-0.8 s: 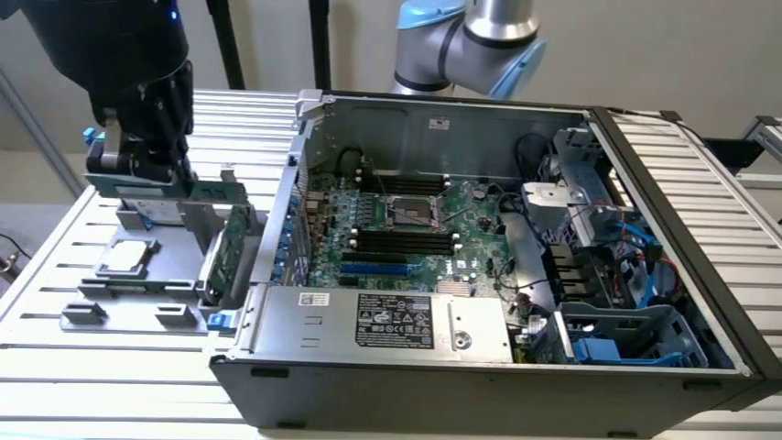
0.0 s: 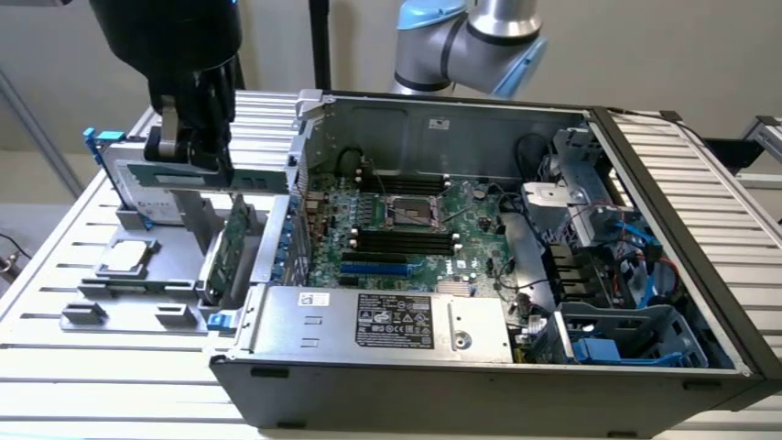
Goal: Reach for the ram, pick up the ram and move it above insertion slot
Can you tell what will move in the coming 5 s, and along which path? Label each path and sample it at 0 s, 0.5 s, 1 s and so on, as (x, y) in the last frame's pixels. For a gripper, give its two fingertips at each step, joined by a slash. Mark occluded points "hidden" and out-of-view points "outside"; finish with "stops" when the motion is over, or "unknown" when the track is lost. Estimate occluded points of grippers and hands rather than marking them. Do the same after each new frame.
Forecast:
green RAM module: (208, 178) (234, 178) (261, 178) (287, 178) (314, 178) (341, 175) (365, 171) (380, 164) (390, 160) (397, 158) (404, 155)
gripper: (229, 180)/(228, 183) (256, 179)/(255, 182) (282, 179)/(282, 182) (309, 180)/(308, 183) (334, 180)/(334, 184) (360, 179)/(360, 182) (381, 174)/(382, 177) (396, 167)/(396, 170) (407, 162)/(407, 165) (414, 160)/(414, 163) (419, 158)/(419, 161)

